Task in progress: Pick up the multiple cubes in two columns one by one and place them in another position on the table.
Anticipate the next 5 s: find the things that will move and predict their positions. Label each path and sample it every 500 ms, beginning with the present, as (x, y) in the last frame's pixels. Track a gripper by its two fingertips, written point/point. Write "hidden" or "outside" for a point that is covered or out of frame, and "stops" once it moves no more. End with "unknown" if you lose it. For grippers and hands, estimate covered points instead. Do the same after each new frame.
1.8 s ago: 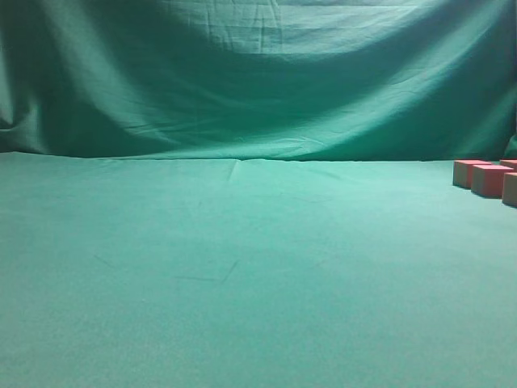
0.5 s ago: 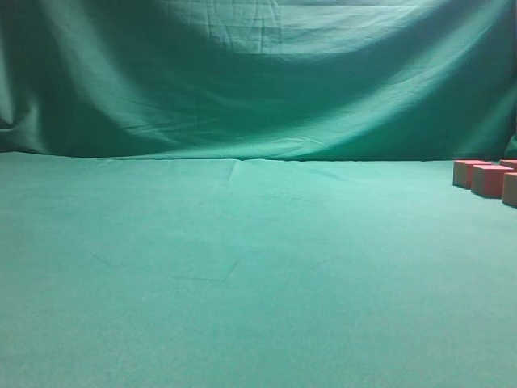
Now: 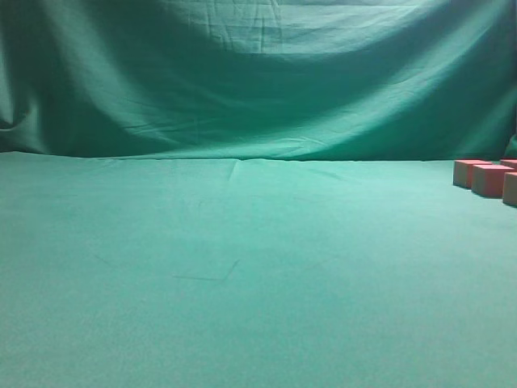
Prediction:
pink cube: hidden hidden hidden hidden hidden hidden hidden hidden (394, 41) (350, 68) (333, 124)
black gripper: outside outside outside outside outside outside outside outside (376, 54)/(410, 53) (335, 81)/(362, 79) (321, 137)/(345, 134)

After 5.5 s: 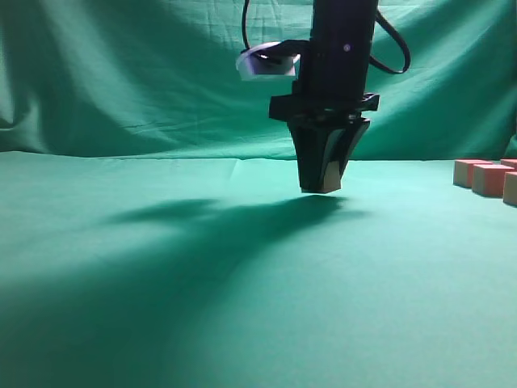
black gripper: (311, 190)/(332, 186) (300, 173)/(336, 167) (289, 156)/(341, 149) (299, 67)/(351, 68) outside outside outside outside outside outside outside

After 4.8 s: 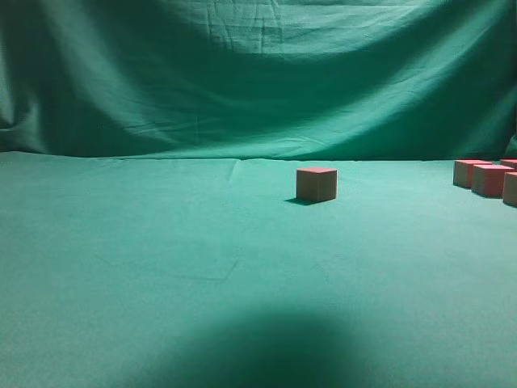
pink cube: hidden (251, 44) (257, 114) (264, 151) (270, 170) (272, 180) stops
black gripper: outside (238, 61)/(259, 57) (250, 131)/(263, 125) (257, 167)/(269, 162) (264, 185)/(275, 180) (267, 196)/(278, 190) outside outside outside outside outside

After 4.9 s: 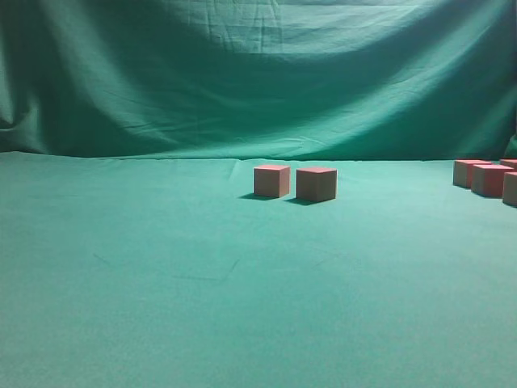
pink cube: hidden hidden hidden hidden (279, 0) (233, 46) (207, 140) (215, 169) (221, 178) (221, 181) (221, 182)
black gripper: outside outside outside outside outside (207, 52)/(249, 54) (185, 149)/(223, 147) (197, 179)/(232, 175) (203, 187)/(238, 183) (202, 191)/(241, 186) (201, 192)/(241, 186)

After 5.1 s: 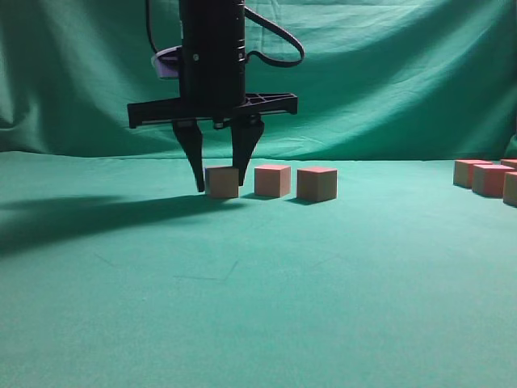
black gripper: (201, 192)/(241, 186) (184, 180)/(243, 172) (165, 55)/(224, 55) outside outside outside outside outside outside outside (326, 25)/(383, 26)

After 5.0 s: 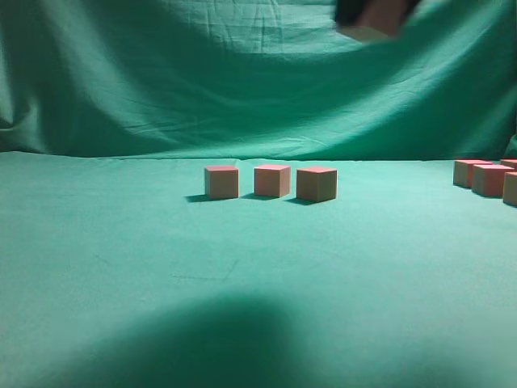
pink cube: (374, 16) (169, 26) (187, 140) (188, 168) (188, 188) stops
black gripper: (343, 24)/(400, 23) (137, 34)/(190, 50) (163, 157)/(208, 157) (165, 184)/(209, 184) (166, 204)/(209, 204) (149, 204)/(213, 203) (128, 206)/(222, 205) outside outside outside (510, 113)/(515, 113)

